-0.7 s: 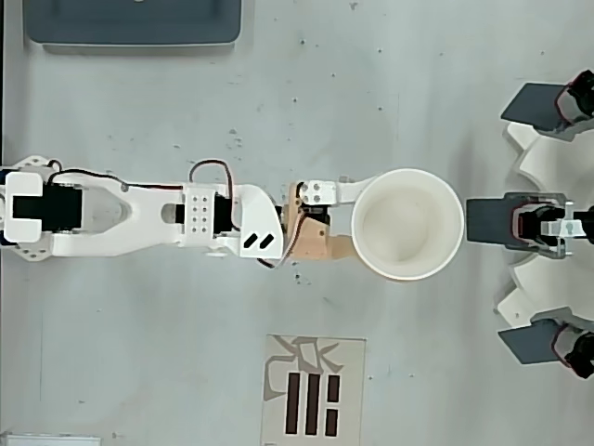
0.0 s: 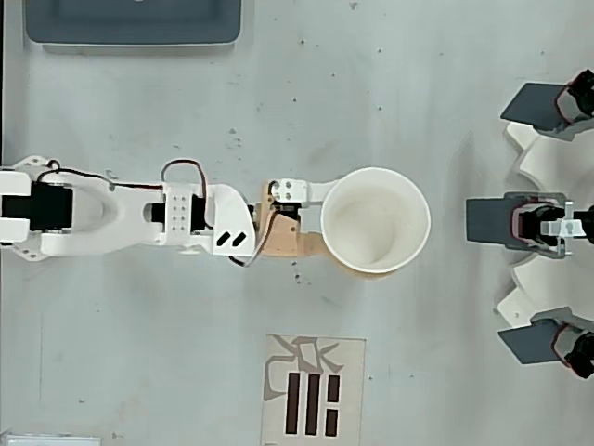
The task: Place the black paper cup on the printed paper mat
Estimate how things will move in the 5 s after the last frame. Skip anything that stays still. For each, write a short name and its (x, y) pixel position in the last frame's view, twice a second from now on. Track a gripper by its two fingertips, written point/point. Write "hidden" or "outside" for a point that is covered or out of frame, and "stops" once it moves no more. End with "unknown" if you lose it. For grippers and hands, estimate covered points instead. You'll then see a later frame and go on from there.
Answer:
black paper cup with white interior: (375, 220) (330, 222) (285, 225) (250, 254) (242, 320) (260, 375) (288, 408) (307, 421) (312, 427) (317, 431) (317, 428)
gripper: (376, 229)/(376, 224) (344, 228)/(344, 223) (289, 226)/(289, 221) (265, 250)/(266, 245) (250, 320)/(252, 316) (272, 369)/(273, 366) (299, 400)/(301, 397) (313, 424)/(315, 422) (320, 428)/(322, 426) (320, 428)/(330, 415) outside/(322, 411)

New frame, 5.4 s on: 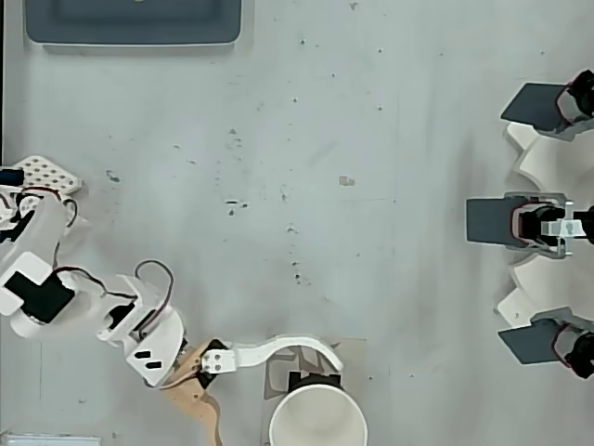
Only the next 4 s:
gripper: (259, 436)/(304, 389) (237, 404)/(283, 348) (233, 367)/(270, 311) (268, 271)/(278, 217) (311, 212)/(310, 166) (381, 211)/(381, 167) (421, 218)/(421, 185) (429, 230)/(429, 209) (428, 230)/(429, 216)

